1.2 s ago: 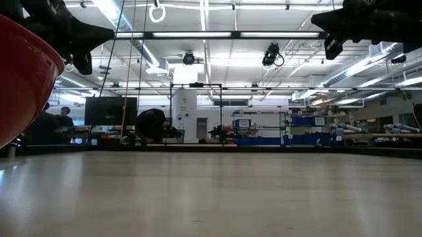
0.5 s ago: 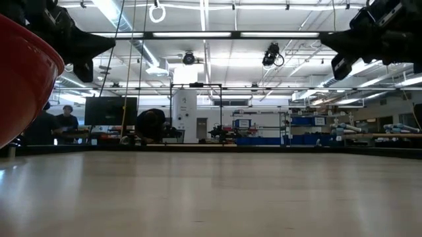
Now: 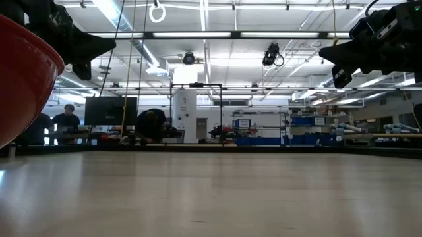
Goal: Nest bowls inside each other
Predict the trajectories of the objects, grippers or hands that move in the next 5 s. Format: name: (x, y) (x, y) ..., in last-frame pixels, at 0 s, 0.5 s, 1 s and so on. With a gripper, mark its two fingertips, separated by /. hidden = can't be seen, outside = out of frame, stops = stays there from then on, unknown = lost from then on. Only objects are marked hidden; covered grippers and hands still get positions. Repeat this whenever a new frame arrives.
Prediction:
robot's left gripper: (114, 43)/(114, 43) (114, 42)/(114, 42) (114, 42)/(114, 42) (114, 43)/(114, 43) (114, 44)/(114, 44) (114, 45)/(114, 45) (115, 50)/(115, 50) (116, 51)/(116, 51) (119, 45)/(119, 45) (118, 44)/(118, 44) (118, 52)/(118, 52)
robot's right gripper: (321, 52)/(321, 52) (323, 53)/(323, 53) (328, 55)/(328, 55) (334, 37)/(334, 37) (336, 47)/(336, 47) (337, 43)/(337, 43) (335, 45)/(335, 45) (339, 40)/(339, 40) (333, 39)/(333, 39) stops

